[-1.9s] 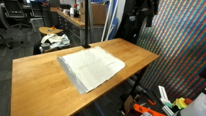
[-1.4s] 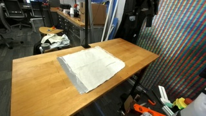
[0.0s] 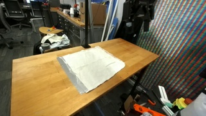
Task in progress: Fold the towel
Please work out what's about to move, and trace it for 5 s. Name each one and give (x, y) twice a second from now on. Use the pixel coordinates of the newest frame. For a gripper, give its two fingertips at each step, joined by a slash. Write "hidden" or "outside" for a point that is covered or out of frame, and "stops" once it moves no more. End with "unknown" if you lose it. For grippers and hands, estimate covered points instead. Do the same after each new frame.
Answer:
gripper: (146, 31)/(132, 33) (131, 42)/(118, 43) (126, 50)/(115, 50) (125, 54)/(116, 55) (125, 58)/(116, 58) (124, 61)/(115, 60) (125, 62)/(116, 61) (123, 63)/(116, 62) (121, 64)/(118, 63) (117, 63)/(117, 63) (114, 59)/(113, 59)

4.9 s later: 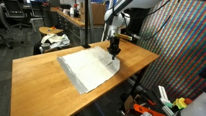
white towel: (91, 68) (90, 68) (89, 68) (88, 69) (87, 69) (87, 70) stops
gripper: (114, 60)/(114, 60) (110, 56)/(110, 56) (106, 57)/(105, 57) (103, 60)/(102, 60) (98, 62)/(97, 62) (95, 64)/(95, 64) (96, 67)/(95, 67) (92, 69)/(92, 70) (90, 71)/(90, 71) (90, 71)/(88, 73) (96, 63)/(87, 70)

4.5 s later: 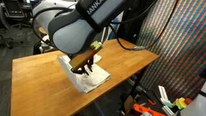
gripper: (91, 71)/(88, 74) (97, 61)/(87, 69) (99, 47)/(88, 49) (101, 51)/(91, 50) (103, 55)/(93, 52) (102, 57)/(93, 54) (100, 58)/(94, 56) (96, 57)/(96, 57) (93, 55)/(92, 54) (89, 49)/(88, 49) (83, 48)/(82, 48)

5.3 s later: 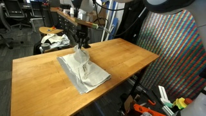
gripper: (81, 49)/(80, 49) (78, 52)/(77, 51) (75, 52)/(73, 52) (73, 50)/(72, 50) (71, 51)/(70, 50) (68, 50)/(67, 50) (65, 51)/(64, 51) (65, 52)/(60, 51) (67, 46)/(55, 43) (70, 50)/(55, 49) (64, 57)/(49, 61)

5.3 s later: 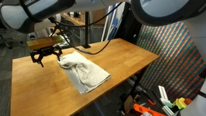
gripper: (59, 61)/(44, 66) (60, 63)/(47, 68) (65, 60)/(52, 65) (65, 62)/(59, 64) (65, 61)/(63, 61) (65, 56)/(63, 56) (66, 58)/(60, 58) (65, 59)/(52, 61) (66, 63)/(55, 66) (64, 63)/(61, 64) (65, 61)/(64, 61)

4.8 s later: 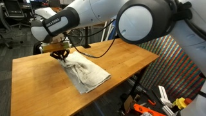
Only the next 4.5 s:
gripper: (65, 62)/(64, 62) (64, 59)/(63, 59) (60, 57)/(59, 56) (63, 54)/(62, 53) (67, 55)/(62, 53) (71, 46)/(59, 43) (83, 50)/(72, 51) (85, 57)/(74, 58) (86, 60)/(75, 61) (88, 58)/(78, 58)

